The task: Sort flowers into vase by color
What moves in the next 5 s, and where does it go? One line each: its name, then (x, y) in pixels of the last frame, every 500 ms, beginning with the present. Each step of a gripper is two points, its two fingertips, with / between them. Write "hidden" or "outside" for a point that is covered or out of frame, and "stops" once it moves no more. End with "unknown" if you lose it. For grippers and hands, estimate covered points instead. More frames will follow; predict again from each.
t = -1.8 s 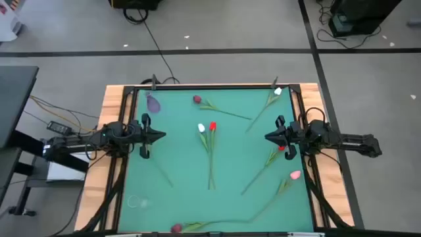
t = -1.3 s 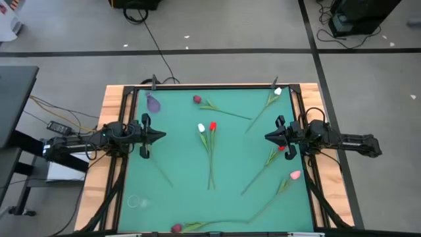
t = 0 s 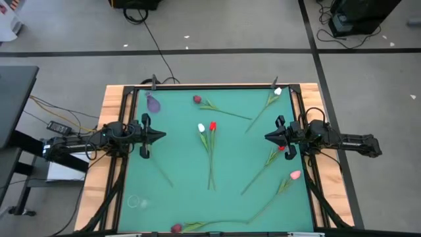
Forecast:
red tulip: (266, 165) (266, 165) (266, 165) (266, 165) (266, 165) (266, 165) (266, 165) (266, 165) (266, 165) (265, 166) (247, 151)
robot's left gripper: (166, 135)/(166, 135) (165, 134)/(165, 135) (165, 134)/(165, 134) (164, 124)/(164, 124) (163, 121)/(163, 121) (164, 123)/(164, 123) (168, 132)/(168, 132) (167, 132)/(169, 134) (167, 131)/(169, 134) (167, 131)/(169, 134) (168, 121)/(169, 124)
robot's right gripper: (265, 137)/(265, 136) (265, 137)/(265, 136) (266, 136)/(265, 134) (270, 115)/(269, 114) (255, 119)/(255, 119) (241, 136)/(243, 136) (262, 158)/(270, 159) (269, 158)/(277, 162) (272, 157)/(276, 159) (269, 153)/(270, 153) (253, 141)/(253, 141)

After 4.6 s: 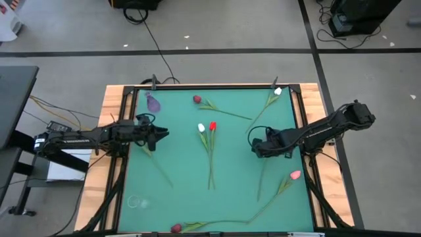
red tulip: (265, 166) (243, 147) (221, 129) (205, 118) (198, 117) (191, 116) (184, 122) (167, 132) (134, 156) (121, 183) (126, 197)
robot's left gripper: (168, 130)/(169, 133) (168, 121)/(169, 124) (171, 121)/(171, 125) (182, 117)/(182, 125) (192, 113)/(193, 121) (194, 116)/(194, 119) (194, 118)/(194, 119) (169, 137)/(169, 137) (129, 160)/(128, 161) (119, 191)/(119, 191) (130, 199)/(130, 200)
robot's right gripper: (266, 151)/(266, 151) (246, 136)/(246, 136) (218, 116)/(218, 116) (194, 114)/(194, 114) (188, 110)/(188, 109) (189, 111)/(189, 110) (189, 107)/(190, 103) (196, 96)/(200, 90) (200, 98)/(204, 95) (200, 102)/(204, 100) (199, 108)/(203, 105)

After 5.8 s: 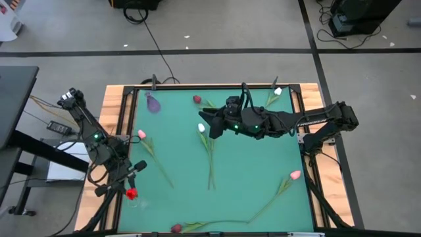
red tulip: (212, 151) (212, 151) (212, 151) (212, 151) (212, 151) (212, 151) (212, 151) (212, 149) (213, 146) (207, 139) (189, 125)
robot's left gripper: (137, 197)/(132, 200) (133, 193)/(121, 201) (138, 157)/(132, 166) (140, 126)/(142, 134) (150, 129)/(153, 136) (167, 123)/(173, 128) (168, 122)/(174, 126) (168, 123)/(174, 127) (169, 123)/(174, 127) (167, 122)/(173, 126) (159, 116)/(164, 120)
robot's right gripper: (199, 113)/(203, 110) (199, 115)/(202, 112) (207, 120)/(212, 119) (222, 123)/(228, 123) (222, 134)/(227, 135) (216, 139)/(221, 139) (208, 140)/(215, 139) (213, 133)/(217, 133) (213, 130)/(213, 130) (199, 126)/(200, 126) (180, 109)/(180, 109)

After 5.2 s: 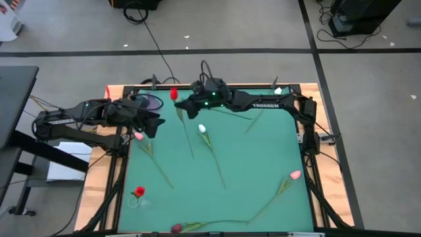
red tulip: (182, 120) (177, 115) (175, 113) (171, 110) (159, 119) (141, 137) (121, 152) (116, 169) (119, 176) (121, 184) (124, 188)
robot's left gripper: (160, 116)/(165, 121) (171, 112)/(175, 119) (176, 111)/(178, 118) (177, 112)/(177, 113) (161, 117)/(161, 117) (147, 145)/(147, 146) (125, 159)/(124, 160) (118, 179)/(117, 179) (120, 187)/(119, 187) (124, 194)/(124, 195) (130, 194)/(123, 197)
robot's right gripper: (175, 105)/(175, 104) (172, 101)/(171, 101) (172, 104)/(171, 103) (172, 99)/(171, 97) (179, 77)/(178, 73) (178, 87)/(180, 84) (178, 97)/(181, 94) (179, 95)/(182, 93) (179, 96)/(182, 94) (178, 100)/(181, 97) (177, 101)/(180, 98)

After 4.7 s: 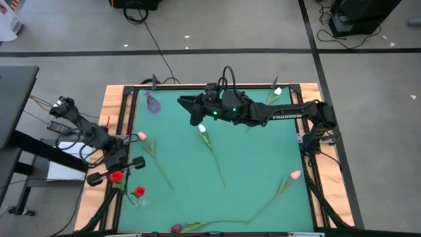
robot's left gripper: (125, 195)/(124, 195) (132, 193)/(122, 197) (126, 179)/(114, 186) (139, 140)/(136, 148) (134, 126)/(136, 130) (145, 129)/(149, 132) (159, 137)/(165, 138) (159, 144)/(166, 145) (161, 144)/(168, 144) (159, 152)/(166, 151) (152, 158)/(159, 156)
robot's right gripper: (178, 101)/(180, 98) (177, 102)/(180, 99) (177, 103)/(180, 100) (195, 125)/(199, 124) (229, 133)/(234, 131) (235, 126)/(239, 123) (222, 120)/(225, 117) stops

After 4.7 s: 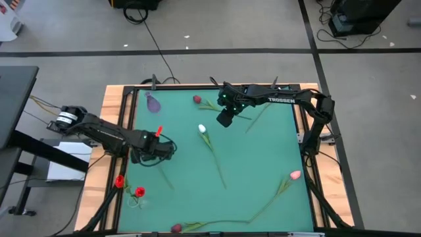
pink tulip: (155, 159) (156, 158) (156, 158) (163, 150) (177, 133) (182, 120) (184, 119) (187, 118) (187, 117) (182, 115) (145, 128)
robot's left gripper: (154, 156)/(161, 155) (153, 159)/(160, 157) (155, 157)/(158, 156) (165, 151)/(165, 151) (176, 130)/(176, 131) (182, 127)/(182, 127) (181, 126)/(182, 130) (192, 120)/(194, 129) (195, 120)/(196, 124) (191, 121)/(192, 121) (156, 133)/(156, 133)
robot's right gripper: (223, 117)/(225, 114) (223, 118)/(226, 114) (225, 119)/(227, 116) (217, 129)/(220, 126) (185, 128)/(187, 124) (180, 120)/(181, 116) (181, 121)/(181, 120) (186, 121)/(186, 121) (187, 121)/(187, 121) (186, 120)/(186, 118) (184, 102)/(188, 98)

